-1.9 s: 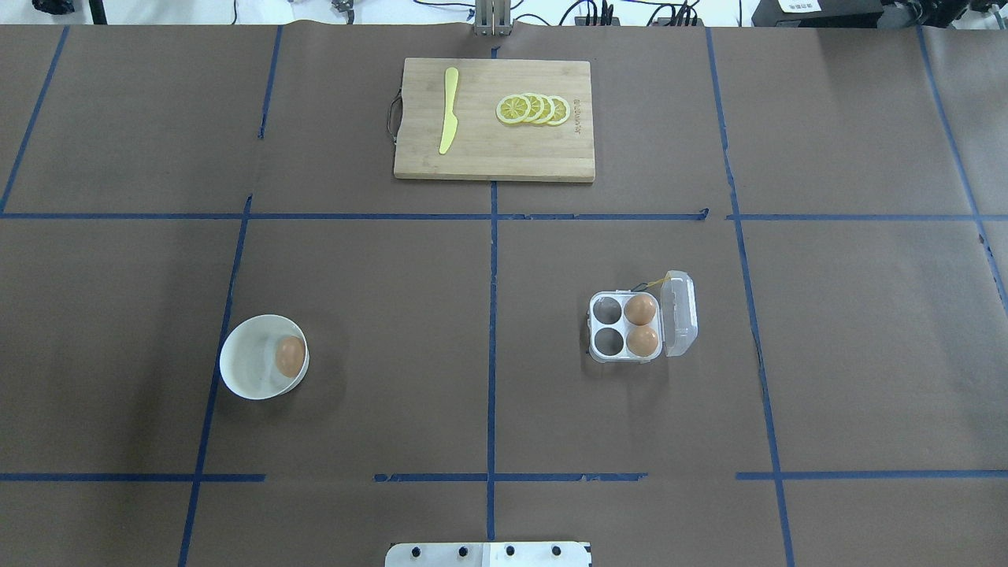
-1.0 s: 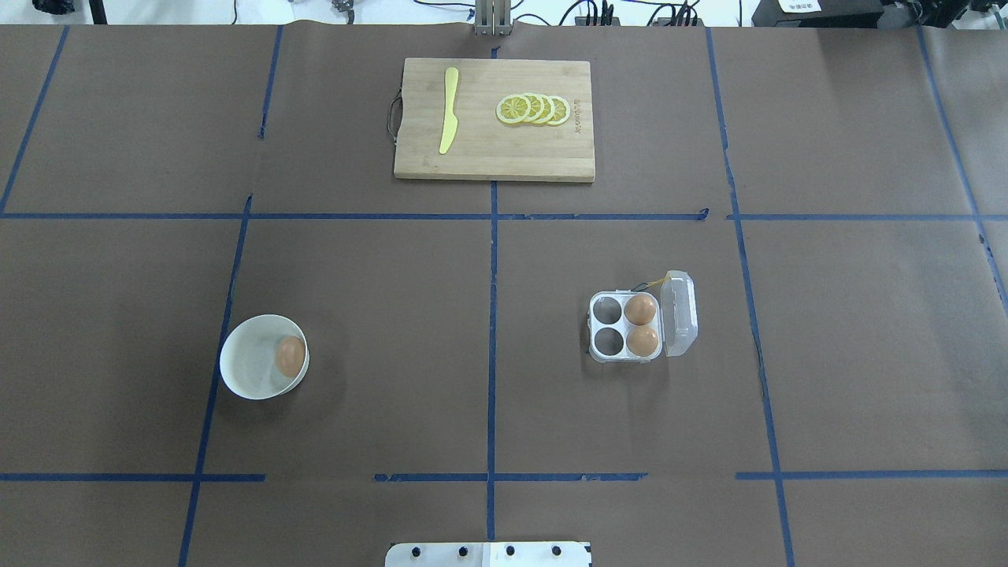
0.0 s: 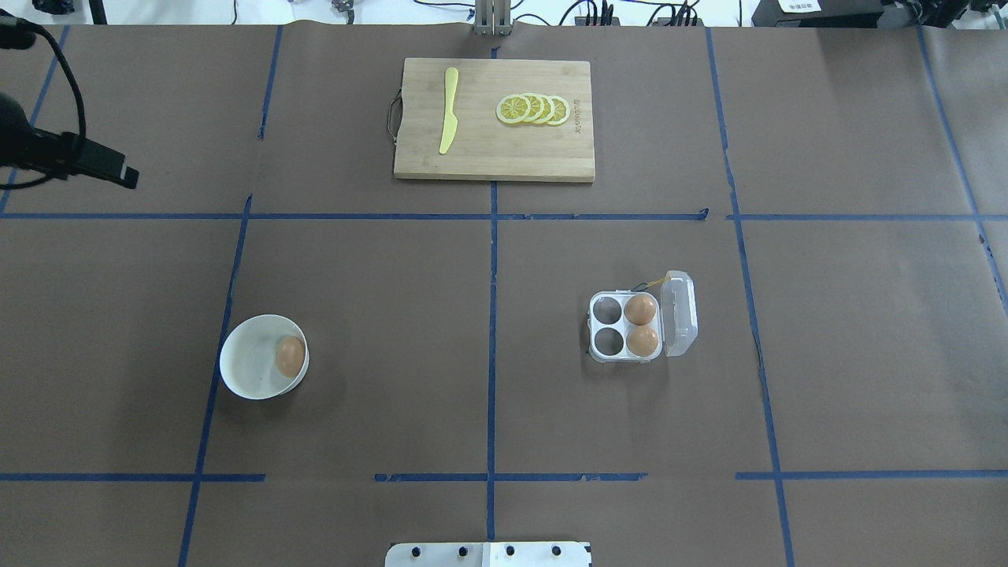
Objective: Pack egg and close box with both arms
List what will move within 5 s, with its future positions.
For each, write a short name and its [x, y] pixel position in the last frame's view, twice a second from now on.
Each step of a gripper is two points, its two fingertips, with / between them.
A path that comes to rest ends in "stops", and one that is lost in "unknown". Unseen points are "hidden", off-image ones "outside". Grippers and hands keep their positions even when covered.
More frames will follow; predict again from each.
robot's left gripper: [69, 169]/[132, 178] [169, 305]/[233, 297] [225, 353]/[282, 337] [244, 351]/[298, 337] [243, 354]/[295, 342] [246, 359]/[297, 348] [251, 365]/[301, 356] [255, 370]/[298, 361] [257, 369]/[298, 363] [259, 368]/[298, 363] [267, 362]/[297, 358]

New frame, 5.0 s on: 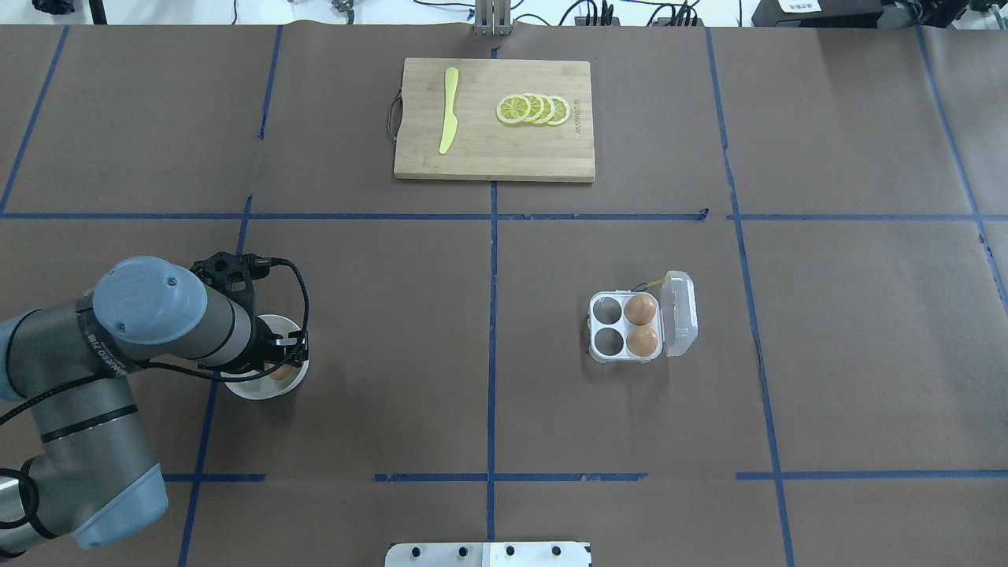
brown egg: [283, 364] [295, 324] [317, 289] [439, 297] [561, 304] [610, 305] hidden [608, 307] stops
robot's left gripper: [266, 361]/[296, 356] [231, 337]/[263, 330] [313, 282]/[344, 273] [470, 274]/[499, 264] [583, 320]/[612, 314] [599, 314]/[628, 307] [588, 311]/[646, 298] [540, 295]/[601, 285] [439, 250]/[507, 239] [325, 151]/[397, 144] [255, 120]/[327, 122]
robot's right gripper: outside outside outside outside outside outside outside outside [900, 207]/[945, 216] [810, 283]/[810, 283] [681, 309]/[681, 309]

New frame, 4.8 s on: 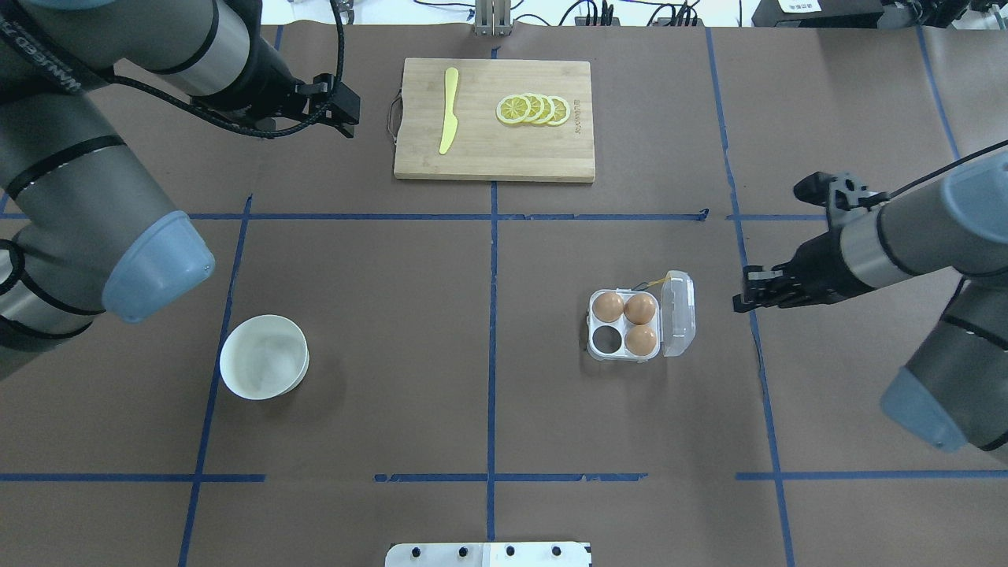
robot's left gripper: [278, 131]/[350, 130] [238, 118]/[310, 122] [197, 121]/[268, 129] [35, 88]/[106, 112] outside outside outside outside stops
robot's right gripper: [741, 304]/[741, 304] [626, 295]/[626, 295] [556, 270]/[566, 272] [605, 202]/[661, 214] [809, 167]/[877, 159] outside outside outside outside outside outside

